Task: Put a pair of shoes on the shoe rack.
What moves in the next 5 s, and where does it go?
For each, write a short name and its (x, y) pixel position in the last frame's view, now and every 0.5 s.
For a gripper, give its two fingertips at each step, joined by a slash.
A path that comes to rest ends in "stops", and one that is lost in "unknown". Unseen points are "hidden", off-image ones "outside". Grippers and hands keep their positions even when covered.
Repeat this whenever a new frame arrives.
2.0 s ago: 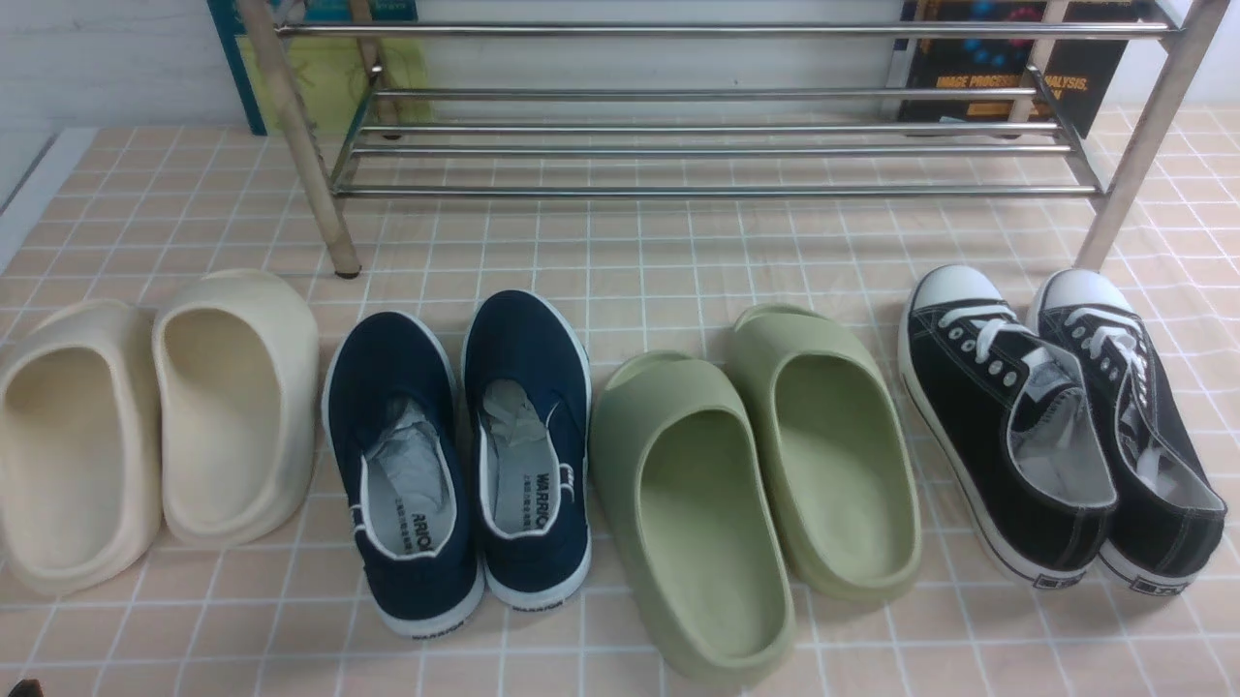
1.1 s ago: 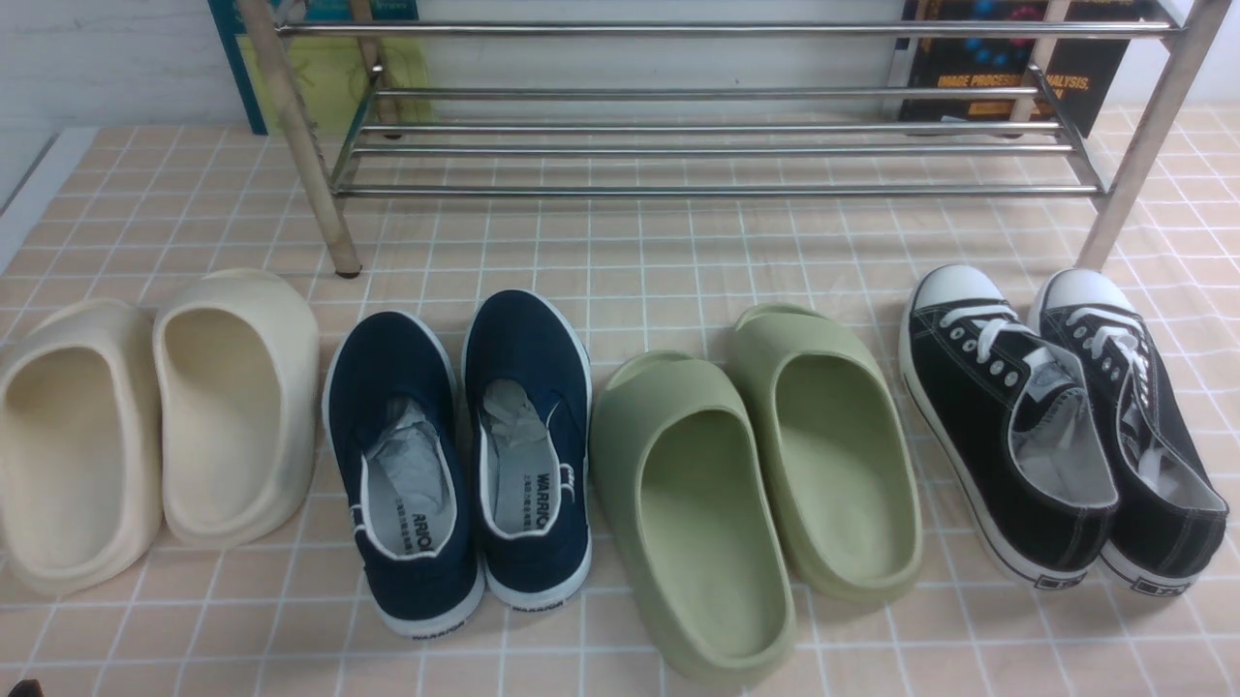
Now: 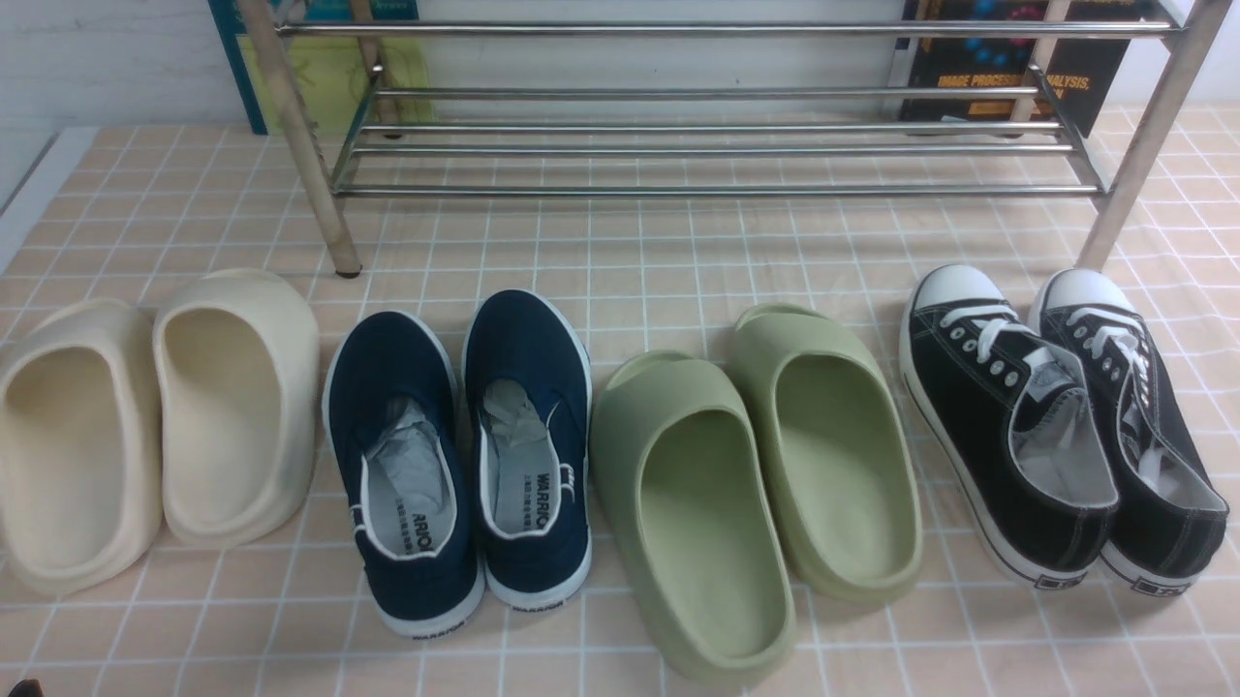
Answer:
navy slip-on shoe: (403, 470) (403, 470) (403, 470) (403, 470) (403, 470) (404, 471) (412, 445) (427, 309) (430, 207) (461, 151) (465, 141)
robot's left gripper: outside outside/(19, 695) (26, 642)/(30, 610) outside outside (329, 503)/(424, 504) (396, 554)/(421, 554) (373, 322)/(380, 322) (407, 232)/(413, 231) (465, 145)/(475, 143) (417, 99)/(477, 93)

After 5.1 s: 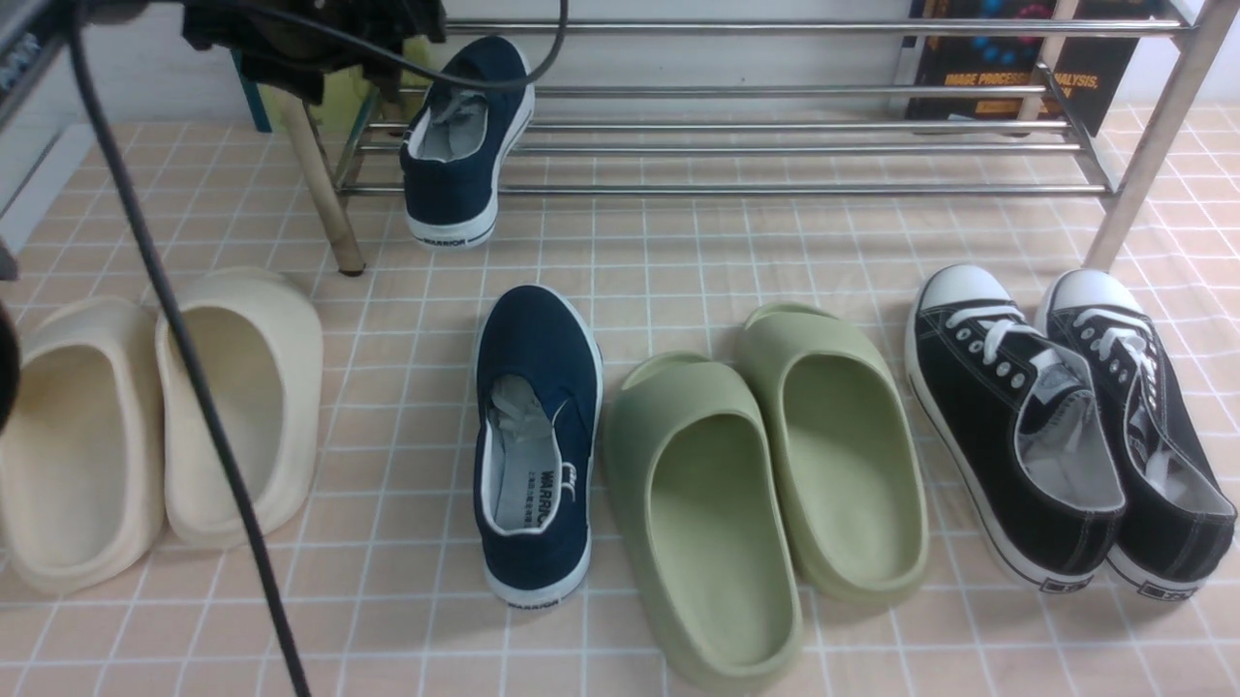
navy slip-on shoe: (537, 443) (537, 443) (537, 443) (537, 422) (541, 317) (544, 211) (560, 143) (562, 144) (562, 147) (563, 143) (565, 137)
robot's left gripper: (383, 77)/(451, 75) (395, 323)/(472, 332) (471, 476)/(546, 481) (499, 527)/(544, 533) (523, 402)/(528, 403) (530, 238)/(534, 237) (570, 164)/(577, 163) (523, 104)/(569, 100) (419, 201)/(422, 201) (484, 202)/(485, 202) (528, 225)/(530, 226)

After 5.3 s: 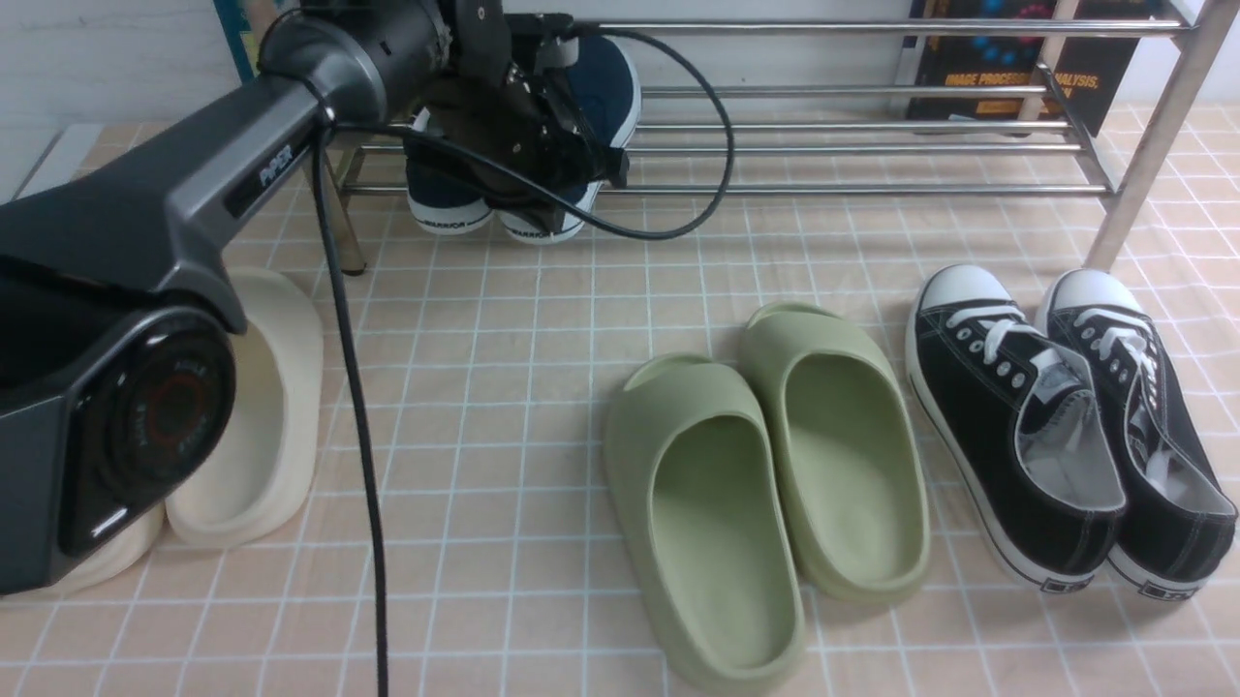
robot's left gripper: (607, 216)/(609, 216) (553, 120)/(557, 121) outside outside outside outside outside outside outside stops

